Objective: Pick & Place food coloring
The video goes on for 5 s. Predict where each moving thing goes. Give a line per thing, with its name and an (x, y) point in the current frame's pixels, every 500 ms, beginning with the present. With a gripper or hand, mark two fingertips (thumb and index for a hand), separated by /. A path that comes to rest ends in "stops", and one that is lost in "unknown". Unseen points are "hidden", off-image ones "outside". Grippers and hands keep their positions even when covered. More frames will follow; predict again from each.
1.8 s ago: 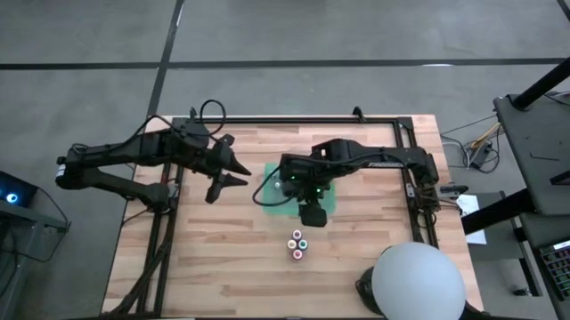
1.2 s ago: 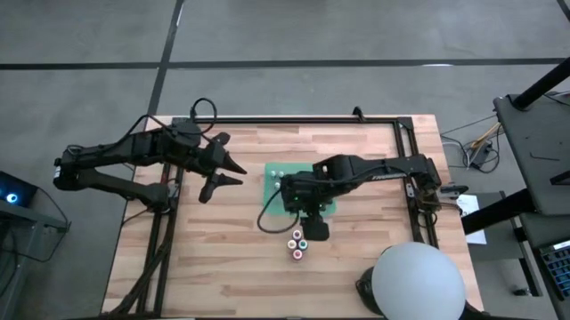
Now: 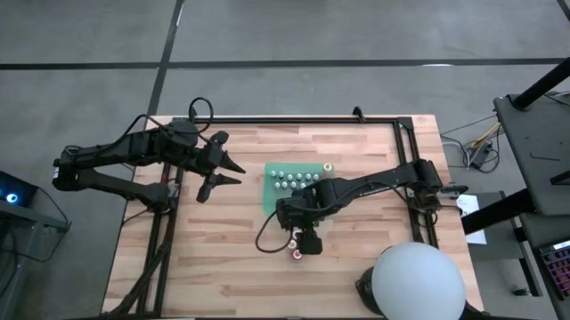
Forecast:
robot's right gripper: (298, 238)/(296, 225) (298, 242)/(295, 229) (296, 241)/(293, 229) (296, 242)/(294, 229) (296, 240)/(294, 228) (297, 239)/(295, 227) (297, 238)/(296, 231) (296, 237)/(295, 231) (291, 219)/(290, 213) (296, 207)/(296, 201) (309, 196)/(309, 190)

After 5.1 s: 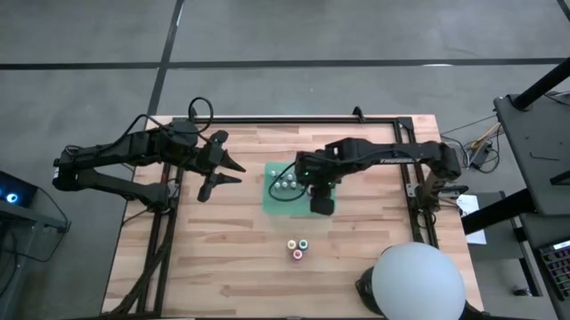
robot's right gripper: (312, 194)/(313, 188) (326, 187)/(327, 182) (328, 179)/(330, 174) (327, 182)/(328, 177) (325, 184)/(327, 179) (327, 186)/(328, 182) (327, 187)/(329, 181) (326, 187)/(330, 178) (320, 182)/(322, 172) (319, 194)/(320, 192) (312, 208)/(312, 208)

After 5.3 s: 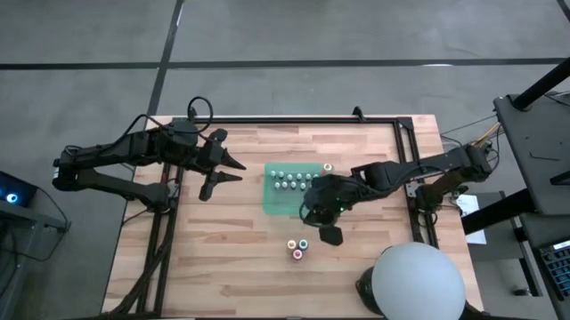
robot's right gripper: (304, 222)/(304, 222) (301, 229)/(301, 228) (308, 240)/(306, 231) (311, 245)/(309, 234) (310, 247)/(307, 234) (310, 249)/(306, 237) (310, 250)/(305, 238) (307, 246)/(302, 234) (306, 247)/(301, 236) stops

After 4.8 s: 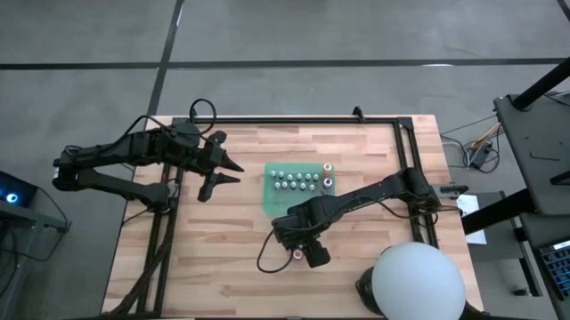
robot's right gripper: (305, 249)/(300, 239) (304, 249)/(300, 240) (304, 247)/(302, 242) (306, 239)/(306, 237) (305, 235)/(305, 235) (309, 240)/(309, 238) (313, 250)/(316, 238) (322, 273)/(330, 258) (323, 287)/(334, 274) (323, 292)/(335, 280) (326, 290)/(338, 280)

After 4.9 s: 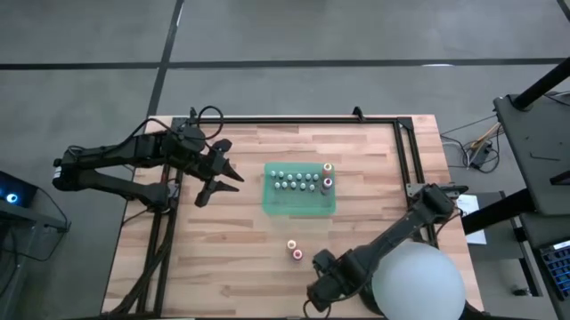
robot's left gripper: (243, 181)/(240, 188) (243, 181)/(240, 188) (243, 180)/(241, 188) (243, 180)/(241, 188) (243, 180)/(241, 188) (243, 180)/(241, 188) (243, 180)/(241, 188) (243, 180)/(241, 188) (243, 174)/(241, 182) (244, 181)/(240, 188) (261, 176)/(254, 191)
robot's right gripper: (325, 292)/(337, 281) (327, 285)/(338, 275) (327, 282)/(338, 272) (326, 282)/(337, 273) (327, 283)/(337, 274) (328, 280)/(336, 273) (331, 280)/(335, 276) (329, 282)/(333, 278) (330, 267)/(334, 263) (318, 239)/(321, 234) (307, 219)/(310, 214)

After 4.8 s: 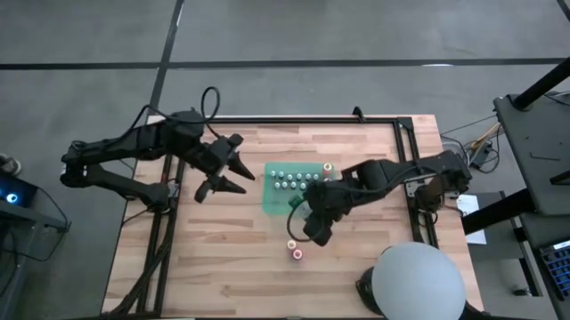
green food coloring bottle: (304, 209) (301, 199) (298, 190) (297, 188) (296, 186) (296, 186) (296, 186) (296, 181) (296, 164) (296, 128) (298, 108)
hand on the right: outside outside outside outside outside outside outside outside outside (18, 64)/(23, 55) (59, 110)/(65, 113)
robot's left gripper: (254, 179)/(248, 190) (273, 168)/(268, 185) (286, 170)/(281, 186) (290, 176)/(284, 192) (291, 177)/(285, 191) (291, 179)/(288, 189) (291, 180)/(288, 188) (290, 180)/(287, 188) (288, 153)/(286, 162) (287, 114)/(285, 123) (286, 96)/(284, 103)
robot's right gripper: (311, 226)/(314, 221) (304, 212)/(307, 207) (303, 208)/(305, 203) (303, 207)/(305, 202) (302, 203)/(304, 198) (302, 203)/(304, 198) (301, 204)/(304, 197) (302, 202)/(306, 191) (309, 180)/(311, 167) (314, 136)/(321, 120) (313, 123)/(320, 105)

